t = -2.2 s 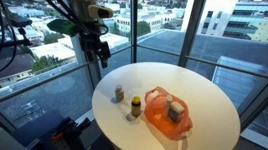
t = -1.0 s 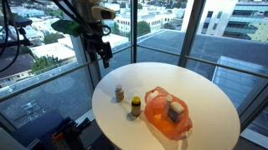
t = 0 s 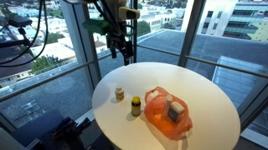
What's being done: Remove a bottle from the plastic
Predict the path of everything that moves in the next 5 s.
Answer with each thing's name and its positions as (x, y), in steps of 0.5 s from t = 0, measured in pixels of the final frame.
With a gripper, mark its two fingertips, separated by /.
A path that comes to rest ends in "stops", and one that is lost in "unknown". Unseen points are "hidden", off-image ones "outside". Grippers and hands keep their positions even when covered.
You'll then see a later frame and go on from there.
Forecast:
gripper: (126, 65)/(115, 59) (143, 70)/(132, 62) (156, 76)/(144, 67) (160, 77)/(148, 68) (162, 81)/(150, 72) (170, 91)/(158, 81) (177, 98)/(164, 87) (177, 102)/(164, 92) (177, 102)/(162, 93) stops

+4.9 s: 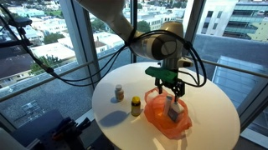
slim white bottle: (167, 105) (167, 105) (167, 105) (167, 106) (162, 97) (155, 86) (149, 75) (139, 78) (131, 84) (130, 91) (131, 96)
gripper: (176, 101)/(161, 94) (174, 102)/(162, 96) (173, 102)/(164, 98) (172, 101)/(166, 99) (173, 96)/(167, 93) (169, 81)/(163, 79) (154, 69)/(148, 68) (140, 71)/(134, 70) (133, 80)/(128, 79) (132, 87)/(127, 85) (134, 92)/(129, 90)

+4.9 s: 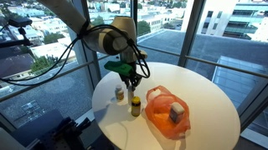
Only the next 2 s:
gripper: (133, 91)/(128, 89) (135, 93)/(129, 91) (140, 89)/(127, 84) (137, 86)/(123, 80) (133, 78)/(119, 73)

